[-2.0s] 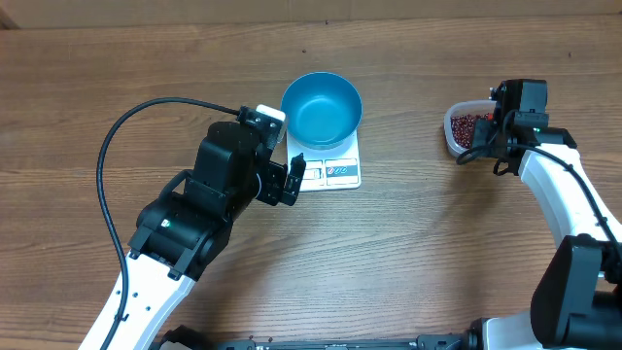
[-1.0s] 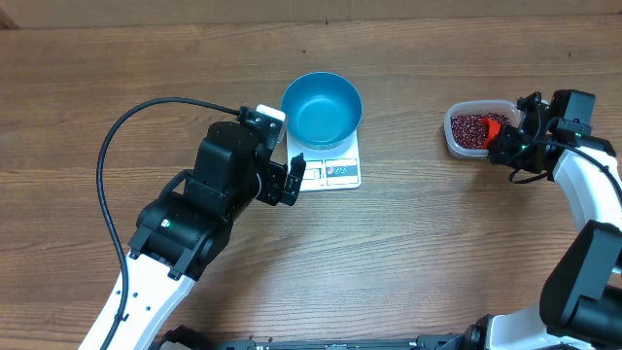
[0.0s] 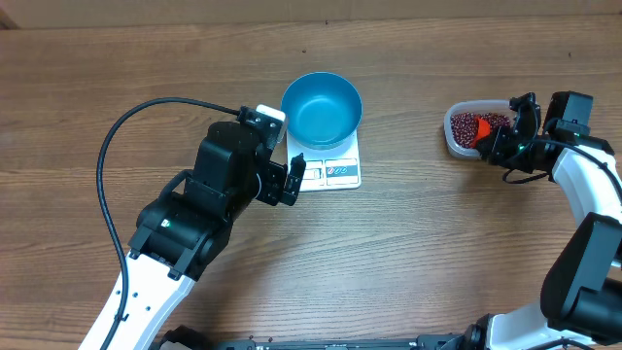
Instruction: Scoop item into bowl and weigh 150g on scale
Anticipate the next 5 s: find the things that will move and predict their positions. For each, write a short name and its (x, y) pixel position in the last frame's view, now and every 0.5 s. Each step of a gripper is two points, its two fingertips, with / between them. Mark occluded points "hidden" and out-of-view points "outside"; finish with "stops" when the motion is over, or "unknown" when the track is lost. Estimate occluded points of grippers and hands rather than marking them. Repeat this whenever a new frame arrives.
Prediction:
red measuring scoop: (482, 130) (479, 131) (482, 132) (482, 132) (482, 132) (485, 129) (492, 123) (491, 120) (447, 120) (396, 121) (356, 114)
robot's right gripper: (477, 145)/(477, 145) (478, 145)/(478, 145) (484, 146)/(484, 146) (481, 147)/(481, 147) (490, 147)/(490, 147) (497, 143)/(497, 143) (506, 139)/(506, 139) (504, 138)/(504, 138) (466, 135)/(466, 135) (415, 134)/(415, 134) (376, 126)/(376, 126)

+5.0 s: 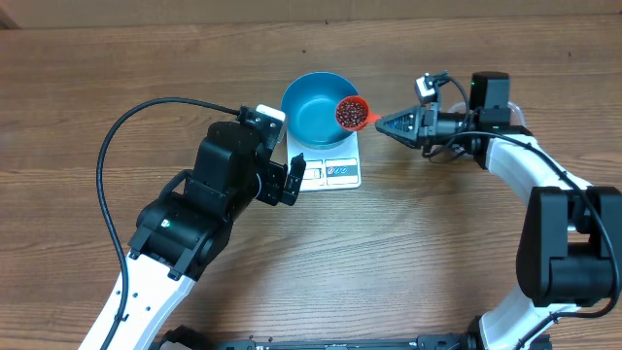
red measuring scoop: (356, 114) (339, 100) (337, 99) (335, 98) (334, 97) (342, 92) (385, 62) (428, 32) (463, 77) (499, 121) (494, 129)
robot's right gripper: (376, 126)/(376, 126) (358, 114)/(358, 114) (358, 113)/(358, 113) (355, 113)/(355, 113) (356, 112)/(356, 112) (357, 110)/(357, 110) (360, 96)/(360, 96) (443, 59)/(443, 59) (511, 117)/(511, 117) (509, 141)/(509, 141) (493, 146)/(493, 146)

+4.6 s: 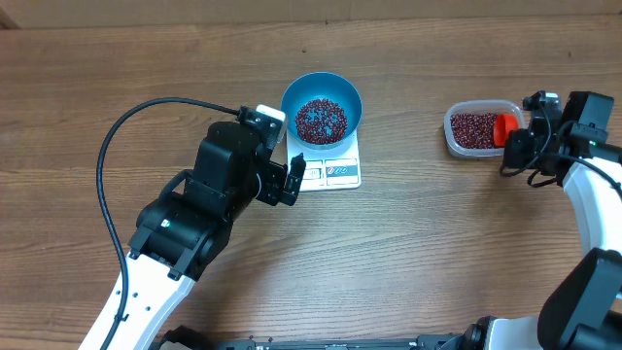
red measuring scoop: (506, 130) (491, 129) (478, 129) (477, 130) (478, 131) (479, 131) (477, 129) (477, 130) (480, 130) (482, 130) (482, 125)
robot's right gripper: (508, 144)/(508, 144) (487, 146)/(487, 146) (471, 145)/(471, 145) (474, 145)/(474, 145) (477, 146)/(477, 146) (480, 146)/(480, 146) (476, 144)/(476, 144) (479, 143)/(479, 143) (489, 143)/(489, 143) (496, 147)/(496, 147) (497, 143)/(497, 143)

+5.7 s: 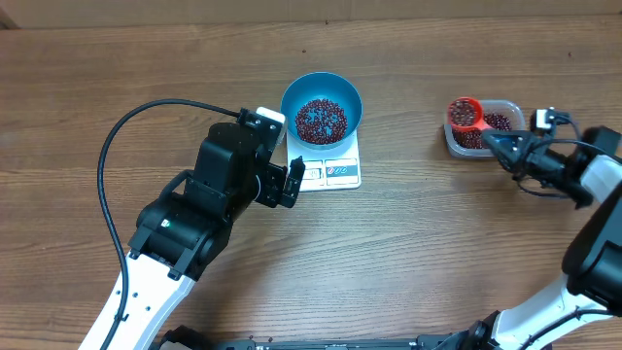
red measuring scoop: (468, 117) (407, 126) (375, 123) (357, 113) (346, 102) (343, 93) (342, 92) (341, 92) (342, 88) (349, 79) (357, 69)
robot's right gripper: (478, 135)/(478, 135) (417, 140)/(417, 140) (395, 136)/(395, 136) (382, 128)/(382, 128) (358, 114)/(358, 114) (361, 109)/(361, 109) (361, 109)/(361, 109) (361, 108)/(361, 108) (361, 102)/(361, 102) (361, 101)/(361, 101) (361, 97)/(361, 97)

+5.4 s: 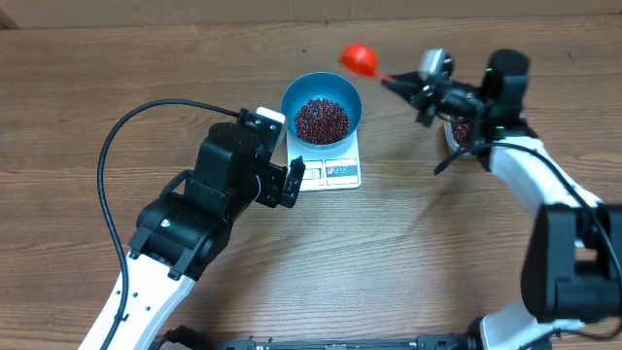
red measuring scoop: (363, 62) (445, 71) (509, 86) (502, 120) (497, 133) (486, 131) (476, 132) (469, 134) (471, 133) (477, 133) (488, 134)
robot's right gripper: (390, 77)/(390, 77) (500, 79)/(500, 79) (516, 113)/(516, 113) (507, 138)/(507, 138) (501, 148)/(501, 148) (485, 148)/(485, 148) (471, 152)/(471, 152) (467, 152)/(467, 152) (466, 148)/(466, 148) (480, 146)/(480, 146) (497, 152)/(497, 152)

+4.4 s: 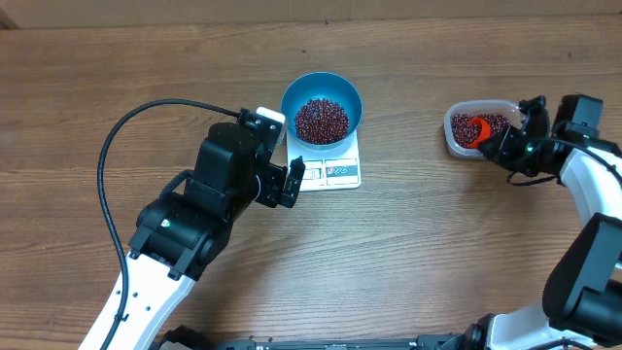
red measuring scoop: (477, 133) (484, 133) (491, 135) (479, 132) (472, 130) (474, 132) (477, 130) (447, 125) (399, 120) (360, 117) (348, 114)
robot's right gripper: (480, 147)/(480, 147) (492, 149)/(492, 149) (491, 152)/(491, 152) (481, 151)/(481, 151) (469, 146)/(469, 146) (484, 149)/(484, 149) (483, 148)/(483, 148) (472, 138)/(472, 138) (406, 144)/(406, 144) (379, 131)/(379, 131) (352, 129)/(352, 129)

